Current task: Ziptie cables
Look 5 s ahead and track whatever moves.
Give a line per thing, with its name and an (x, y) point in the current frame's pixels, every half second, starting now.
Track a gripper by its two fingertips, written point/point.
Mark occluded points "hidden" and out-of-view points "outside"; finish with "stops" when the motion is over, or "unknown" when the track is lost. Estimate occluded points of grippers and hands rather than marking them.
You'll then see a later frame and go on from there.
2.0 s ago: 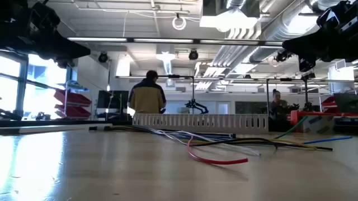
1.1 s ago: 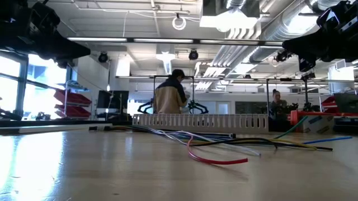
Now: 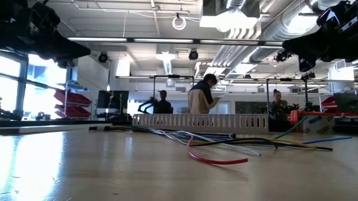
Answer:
multicoloured cable bundle: (214, 140) (214, 140) (214, 140) (214, 140) (214, 140) (214, 140) (214, 140) (213, 133) (253, 89) (326, 32) (303, 81)
black zip tie: (215, 136) (215, 136) (215, 136) (215, 136) (215, 136) (215, 136) (215, 136) (217, 136) (230, 135) stops
robot's left gripper: (90, 51)/(90, 51) (91, 45)/(91, 45) (118, 59)/(118, 56) (104, 109)/(102, 110) (97, 122)/(98, 124) (99, 126)/(99, 127) (101, 136)/(101, 136) (149, 56)/(149, 56) outside outside outside

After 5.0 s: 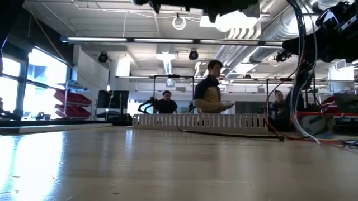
multicoloured cable bundle: (303, 81) (340, 75) (287, 106) (266, 116) (267, 112) (257, 119) (241, 133) (239, 133) stops
black zip tie: (230, 135) (230, 135) (230, 135) (230, 135) (230, 135) (224, 134) (215, 133) (214, 133) (213, 133) (214, 134) (217, 134)
robot's left gripper: outside (275, 13)/(275, 13) (183, 90)/(183, 90) (169, 95)/(169, 95) (209, 17)/(209, 17) (153, 115)/(153, 115) (131, 135)/(131, 135) (132, 137)/(132, 137) (122, 141)/(119, 143) (113, 116)/(108, 115) (116, 134)/(112, 135)
robot's right gripper: (283, 45)/(283, 45) (280, 47)/(280, 47) (280, 47)/(280, 47) (280, 47)/(280, 47) (280, 47)/(280, 47) (280, 47)/(280, 47) (282, 46)/(282, 46) outside outside (288, 132)/(288, 132) (328, 133)/(328, 133)

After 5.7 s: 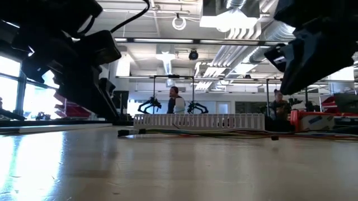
multicoloured cable bundle: (238, 134) (238, 134) (238, 134) (238, 134) (238, 134) (238, 134) (238, 133) (238, 132) (227, 135) (216, 137) (208, 138)
black zip tie: (220, 134) (220, 134) (211, 134) (208, 134) (209, 133) (206, 127) (204, 117) (202, 106) (204, 109) (205, 113) (200, 113)
robot's left gripper: (118, 119)/(114, 118) (120, 118)/(116, 117) (126, 111)/(123, 110) (128, 109)/(125, 108) (128, 109)/(125, 107) (136, 97)/(134, 96) (156, 66)/(153, 65) (158, 103)/(157, 103) (152, 139)/(150, 139) (127, 152)/(127, 153) (74, 171)/(72, 172)
robot's right gripper: (284, 93)/(282, 93) (270, 147)/(251, 132) (235, 140)/(229, 134) (234, 139)/(224, 129) (225, 145)/(210, 131) (199, 117)/(199, 117) (193, 87)/(193, 87) (192, 62)/(192, 62) (194, 62)/(194, 62) (188, 42)/(188, 42) (200, 83)/(200, 83)

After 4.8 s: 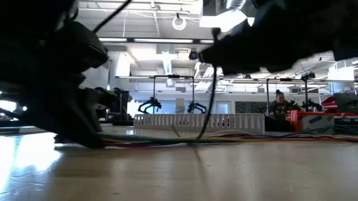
multicoloured cable bundle: (210, 139) (204, 136) (199, 133) stops
black zip tie: (205, 114) (191, 110) (177, 106) (177, 108) (176, 111) (178, 114) (177, 118) (175, 120) (173, 122) (172, 122) (170, 113)
robot's left gripper: (76, 168)/(76, 168) (89, 143)/(77, 145) (145, 98)/(140, 97) (193, 87)/(197, 88) (191, 93)/(191, 93) (194, 99)/(194, 99) (195, 99)/(195, 99) (192, 100)/(192, 100) (188, 107)/(188, 107) (188, 107)/(188, 107) (185, 99)/(185, 99)
robot's right gripper: (202, 62)/(202, 62) (179, 87)/(179, 87) (162, 60)/(162, 60) (161, 65)/(161, 65) (172, 74)/(170, 76) (187, 16)/(183, 22) (181, 64)/(181, 64) (175, 61)/(175, 61) (177, 122)/(182, 124) (170, 128)/(175, 131) (168, 122)/(168, 122)

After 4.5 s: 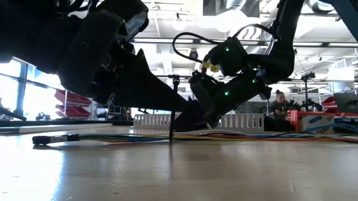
black zip tie: (172, 122) (170, 113) (182, 112) (194, 117) (208, 126) (213, 128) (216, 128) (217, 128) (217, 128) (206, 113) (201, 108)
robot's left gripper: (188, 107)/(188, 107) (185, 99)/(185, 99) (193, 86)/(193, 86) (214, 88)/(214, 88) (207, 85)/(208, 85) (155, 100)/(146, 107) (236, 122)/(231, 141) (254, 143)/(243, 160) (256, 143)/(256, 144) (224, 88)/(224, 88) (208, 81)/(208, 81)
robot's right gripper: (170, 128)/(175, 131) (168, 122)/(168, 122) (176, 97)/(176, 97) (199, 107)/(199, 107) (207, 109)/(207, 109) (205, 110)/(205, 110) (203, 108)/(203, 108) (202, 106)/(202, 106) (201, 104)/(201, 104) (198, 96)/(198, 96) (196, 96)/(196, 96)

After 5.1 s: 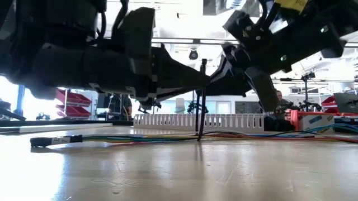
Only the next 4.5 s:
black zip tie: (201, 107) (202, 104) (204, 100) (204, 99) (204, 96) (204, 97) (204, 97) stops
robot's left gripper: (209, 82)/(209, 82) (212, 77)/(212, 77) (213, 72)/(213, 72) (211, 74)/(211, 74) stops
robot's right gripper: (196, 92)/(196, 92) (203, 84)/(203, 84) (199, 91)/(199, 91) (198, 85)/(198, 85) (199, 82)/(199, 82) (199, 79)/(199, 79) (200, 77)/(200, 77) (199, 80)/(199, 80) (200, 79)/(200, 79) (202, 78)/(202, 78)

